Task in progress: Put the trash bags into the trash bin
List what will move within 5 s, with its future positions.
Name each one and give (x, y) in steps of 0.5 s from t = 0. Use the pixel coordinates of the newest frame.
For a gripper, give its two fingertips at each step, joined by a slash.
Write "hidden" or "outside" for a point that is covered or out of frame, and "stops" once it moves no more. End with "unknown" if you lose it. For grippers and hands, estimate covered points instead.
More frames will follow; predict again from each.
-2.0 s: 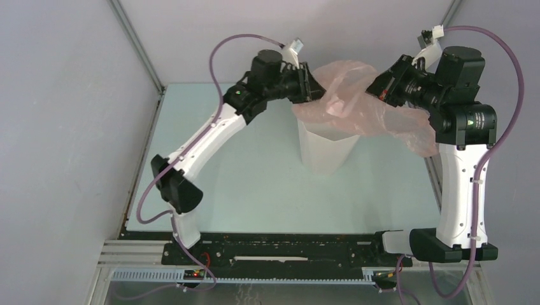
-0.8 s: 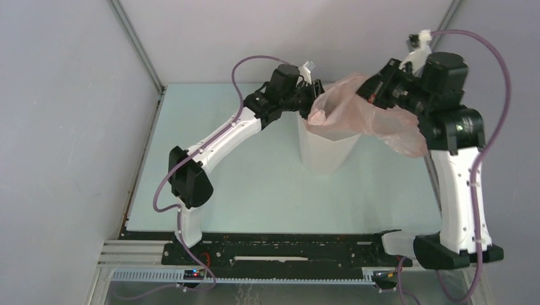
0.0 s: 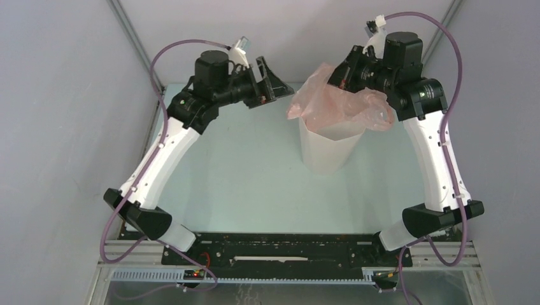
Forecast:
pink trash bag: (338, 104) (335, 114) (335, 114) (333, 113) (329, 111) stops
robot's left gripper: (277, 97)/(293, 90) (269, 101)/(286, 94) (296, 120)/(309, 113) (294, 108)/(294, 108) (291, 105)/(291, 105) (286, 118)/(286, 118) (288, 119)/(288, 119) (281, 118)/(291, 116) (289, 128)/(296, 127) (289, 129)/(289, 129) (270, 106)/(270, 106)
robot's right gripper: (324, 78)/(324, 78) (324, 99)/(324, 99) (321, 99)/(321, 99) (325, 107)/(345, 108) (352, 118)/(373, 118) (364, 118)/(364, 118) (352, 113)/(371, 114) (340, 112)/(364, 104) (340, 116)/(364, 107) (358, 108)/(359, 107) (370, 94)/(370, 94)

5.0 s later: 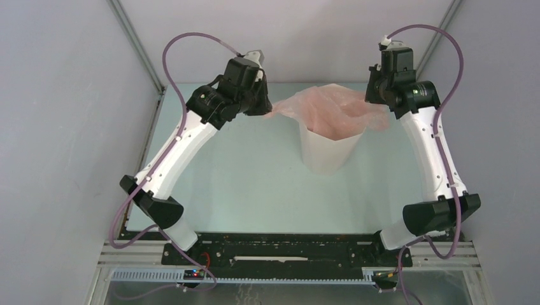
pink trash bag: (331, 110) (329, 107) (331, 106) (330, 114) (329, 114) (328, 115) (325, 117) (322, 118) (321, 120) (326, 125) (327, 128)
robot's left gripper: (270, 106)/(270, 106) (261, 95)/(261, 95) (273, 102)/(273, 102) (282, 127)/(282, 127) (275, 128)/(283, 126) (276, 133)/(281, 132) (275, 133)/(281, 131) (255, 138)/(270, 130) (279, 140)/(285, 130) (290, 147)/(290, 147) (293, 145)/(293, 145)
robot's right gripper: (371, 94)/(371, 94) (371, 85)/(371, 85) (375, 95)/(375, 95) (367, 113)/(372, 115) (373, 74)/(390, 82) (304, 84)/(317, 79) (315, 100)/(315, 100) (320, 142)/(320, 142) (325, 149)/(325, 149) (336, 169)/(338, 168) (344, 154)/(363, 151)

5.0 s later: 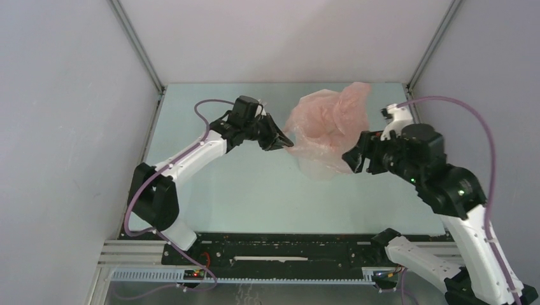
pink trash bag: (327, 128) (327, 131) (328, 130) (332, 125) (330, 123) (329, 125) (328, 125) (327, 124) (325, 124) (320, 123) (314, 116)
white trash bin: (325, 138) (325, 138) (325, 138) (325, 138) (325, 138) (325, 138) (325, 138) (325, 138) (324, 139) (320, 140) (314, 137)
robot's left gripper: (292, 145)/(292, 145) (293, 145)/(293, 145) (292, 143)/(292, 143) (290, 143)/(290, 143) (291, 139)/(291, 139) (290, 141)/(290, 141) (291, 139)/(291, 139) (291, 139)/(291, 139) (291, 141)/(291, 141) (270, 110)/(270, 110) (276, 119)/(276, 119)
robot's right gripper: (343, 154)/(363, 151) (326, 120)/(348, 114) (359, 124)/(361, 123) (377, 123)/(379, 124) (365, 119)/(366, 119) (370, 122)/(384, 129) (359, 88)/(372, 98) (347, 90)/(349, 92) (338, 99)/(341, 103) (337, 101)/(341, 106) (338, 106)/(341, 112)

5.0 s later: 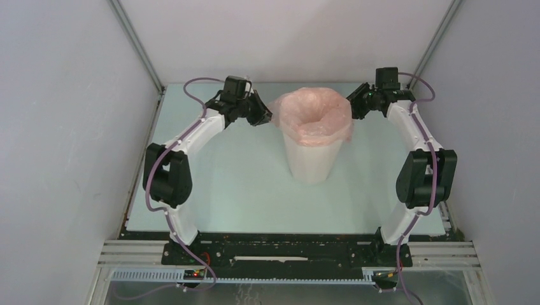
pink trash bag: (314, 116) (320, 131) (320, 135) stops
robot's left gripper: (276, 119)/(276, 119) (288, 149)/(288, 149) (287, 158)/(287, 158) (284, 161)/(284, 161) (284, 161)/(284, 161) (287, 165)/(287, 165) (284, 172)/(284, 172) stops
robot's right gripper: (337, 106)/(341, 112) (334, 111)/(342, 120) (340, 118)/(353, 128) (365, 107)/(381, 120) (362, 137)/(371, 149) (351, 156)/(352, 157) (346, 163)/(348, 164) (365, 136)/(380, 146) (326, 103)/(343, 103) (309, 138)/(324, 134) (307, 134)/(326, 130)

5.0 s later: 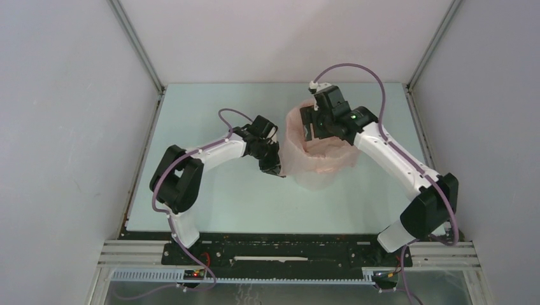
robot's left gripper: (285, 176)/(285, 176) (284, 177)/(285, 177) (285, 174)/(286, 174) (286, 174)/(286, 174) (285, 175)/(285, 175) (284, 174)/(285, 174) (280, 174)/(285, 173) (272, 167)/(283, 165) (258, 171)/(273, 168) (218, 158)/(239, 151) (173, 171)/(192, 156)
robot's right gripper: (306, 134)/(326, 130) (318, 138)/(337, 134) (310, 161)/(327, 157) (302, 164)/(318, 161) (303, 157)/(322, 155) (299, 158)/(317, 156) (304, 145)/(323, 142) (305, 141)/(326, 139) (312, 129)/(336, 126) (275, 169)/(296, 153) (270, 197)/(286, 180)

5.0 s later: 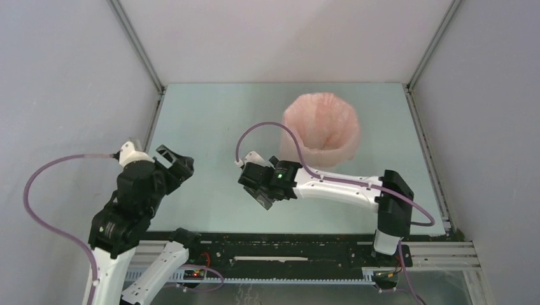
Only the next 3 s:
pink trash bag: (320, 131) (328, 122) (367, 101) (382, 95) stops
white trash bin: (320, 138) (327, 130) (365, 109) (379, 104) stops
robot's left gripper: (172, 172)/(191, 157) (174, 171)/(192, 157) (184, 158)/(205, 146) (185, 153)/(207, 141) (170, 147)/(191, 132) (132, 128)/(149, 116) (120, 126)/(138, 116)
robot's right gripper: (270, 197)/(286, 180) (290, 177)/(307, 166) (319, 152)/(338, 146) (324, 132)/(343, 127) (293, 176)/(313, 164) (376, 127)/(406, 119) (407, 135)/(438, 130)

